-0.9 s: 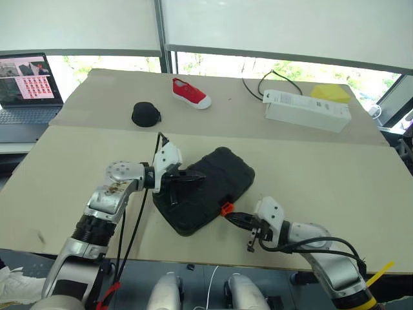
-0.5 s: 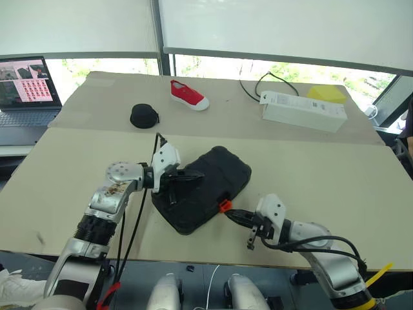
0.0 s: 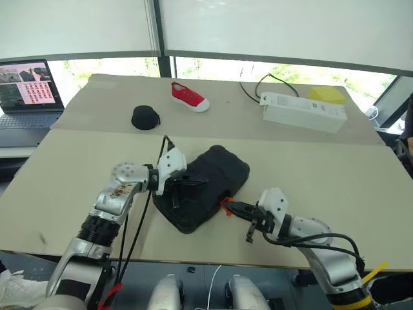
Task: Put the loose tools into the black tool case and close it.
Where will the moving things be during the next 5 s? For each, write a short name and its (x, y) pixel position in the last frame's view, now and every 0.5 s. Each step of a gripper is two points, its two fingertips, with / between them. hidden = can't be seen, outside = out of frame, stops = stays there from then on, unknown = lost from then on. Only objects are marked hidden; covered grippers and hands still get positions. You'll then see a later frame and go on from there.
right gripper: (223, 205)/(224, 203) (223, 207)/(225, 205) (224, 209)/(225, 207) (224, 211)/(225, 209) (222, 204)/(223, 202) (221, 198)/(223, 196) (220, 207)/(229, 198) (219, 216)/(234, 200) (220, 212)/(231, 201) (220, 210)/(229, 201) (232, 213)/(239, 204)

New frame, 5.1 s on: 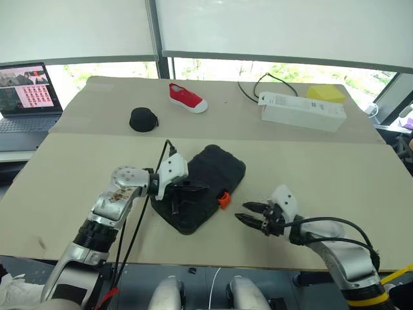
black tool case with orange latch: (198, 189) (200, 189) (201, 189) (200, 189) (199, 189) (196, 189) (193, 189) (193, 189) (191, 189) (189, 190) (187, 190)
right gripper: (235, 214)/(242, 205) (222, 210)/(223, 209) (226, 211)/(227, 209) (227, 207)/(228, 205) (226, 206)/(227, 204) (222, 205)/(223, 204) (220, 203)/(221, 202) (219, 201)/(221, 200) (217, 203)/(218, 201) stops

